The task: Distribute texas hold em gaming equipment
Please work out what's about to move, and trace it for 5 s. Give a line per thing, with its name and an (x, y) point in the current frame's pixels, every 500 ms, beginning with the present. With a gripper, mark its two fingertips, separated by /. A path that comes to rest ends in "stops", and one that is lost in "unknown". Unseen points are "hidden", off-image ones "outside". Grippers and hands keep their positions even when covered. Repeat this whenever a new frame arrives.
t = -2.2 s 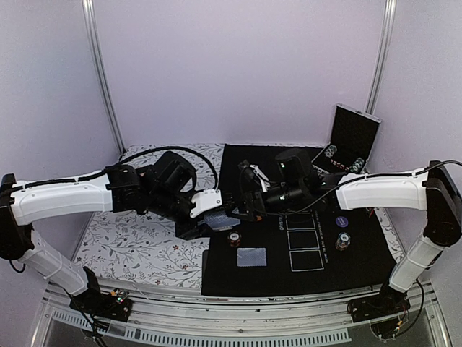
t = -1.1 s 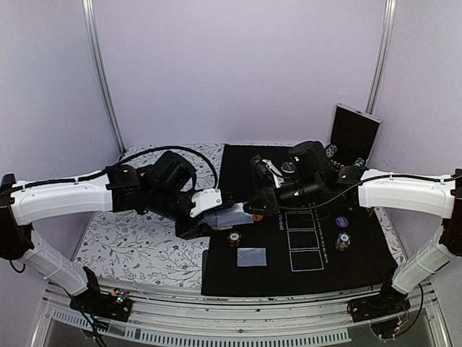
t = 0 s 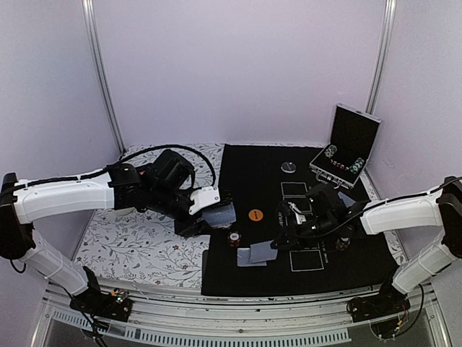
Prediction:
blue-backed playing card: (263, 252) (251, 255) (250, 262) stops
left gripper: (219, 205)/(215, 228) (218, 205)/(214, 228) (217, 204)/(214, 227) (217, 204)/(214, 227) (213, 199)/(212, 224) (213, 199)/(212, 224) (213, 198)/(212, 222) (214, 200)/(212, 223) stops
right gripper: (271, 244)/(271, 247) (258, 249)/(259, 251) (261, 242)/(265, 249) (234, 212)/(236, 218) (221, 204)/(224, 209) (215, 200)/(218, 207) (213, 200)/(216, 206) (207, 205)/(212, 209) stops

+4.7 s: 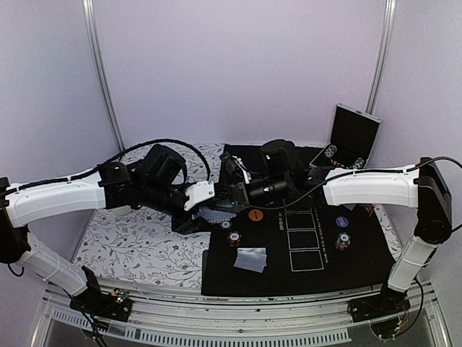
right gripper: (209, 205)/(213, 210) (209, 205)/(213, 210) (214, 208)/(217, 212) (218, 209)/(221, 212) (221, 209)/(223, 212) (218, 208)/(220, 211) (213, 211)/(216, 214) (214, 216)/(216, 219) stops

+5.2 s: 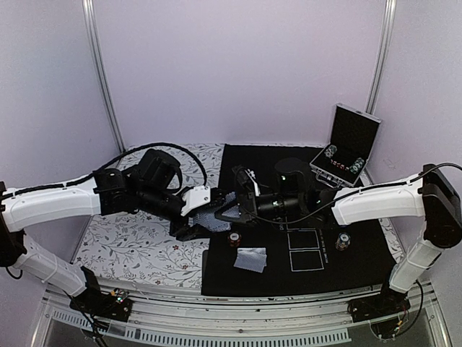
blue-backed playing card: (221, 213) (222, 212) (223, 212) (224, 213) (225, 214) (227, 215) (231, 215) (232, 216) (233, 216) (235, 215) (240, 211)
right gripper: (214, 215)/(217, 218) (215, 214)/(217, 217) (216, 215)/(218, 218) (217, 216)/(219, 219) (218, 216)/(220, 219) (219, 216)/(221, 219) (223, 212)/(224, 215) (229, 209)/(230, 212) (236, 206)/(236, 209) (242, 203)/(243, 206) (249, 199)/(250, 201)

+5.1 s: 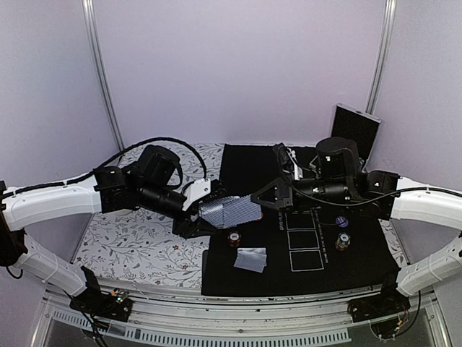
blue-backed playing card: (242, 210) (290, 195) (340, 179) (342, 189) (340, 199) (340, 203) stops
right gripper: (250, 197)/(252, 200) (298, 186)/(299, 188) (348, 174)/(349, 177) (350, 184)/(351, 187) (350, 190)/(353, 195) (316, 188)/(320, 195) (254, 183)/(256, 187) (236, 193)/(239, 198) (226, 205)/(228, 210) (230, 206)/(231, 209) (233, 207)/(234, 210)

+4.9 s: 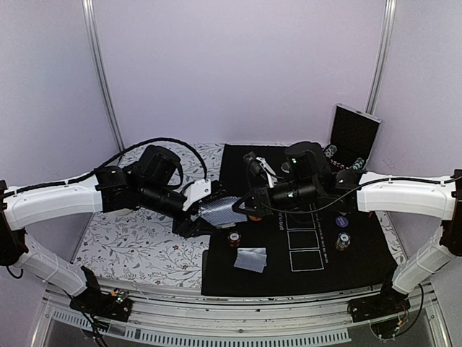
three of diamonds card: (227, 211) (230, 210) (234, 208) (244, 199) (281, 196) (307, 239) (322, 261) (327, 260) (322, 262) (314, 266) (315, 265)
right gripper: (232, 207)/(233, 210) (237, 207)/(238, 210) (241, 204)/(242, 207) (251, 195)/(252, 198) (288, 192)/(289, 194) (310, 234)/(312, 236) (320, 256)/(323, 257) (325, 255)/(328, 255) (316, 257)/(319, 256) (306, 263)/(308, 264) (307, 260)/(310, 262)

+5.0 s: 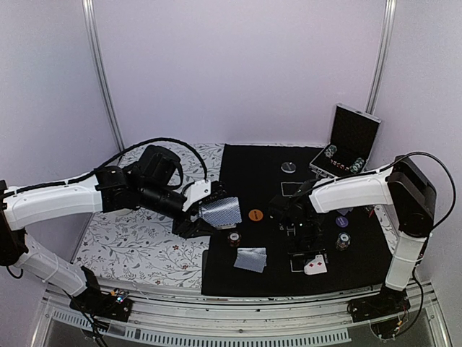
blue-backed playing card: (221, 211) (221, 211) (221, 211) (221, 212) (221, 212) (221, 212) (221, 212) (221, 213) (223, 213) (226, 213) (230, 213)
right gripper: (308, 260)/(310, 262) (305, 258)/(308, 260) (307, 257)/(310, 258) (304, 256)/(321, 259) (301, 257)/(326, 260) (300, 260)/(325, 261) (269, 221)/(281, 226) (235, 203)/(239, 209) (227, 208)/(229, 213) (233, 210)/(234, 213) (239, 210)/(240, 213)

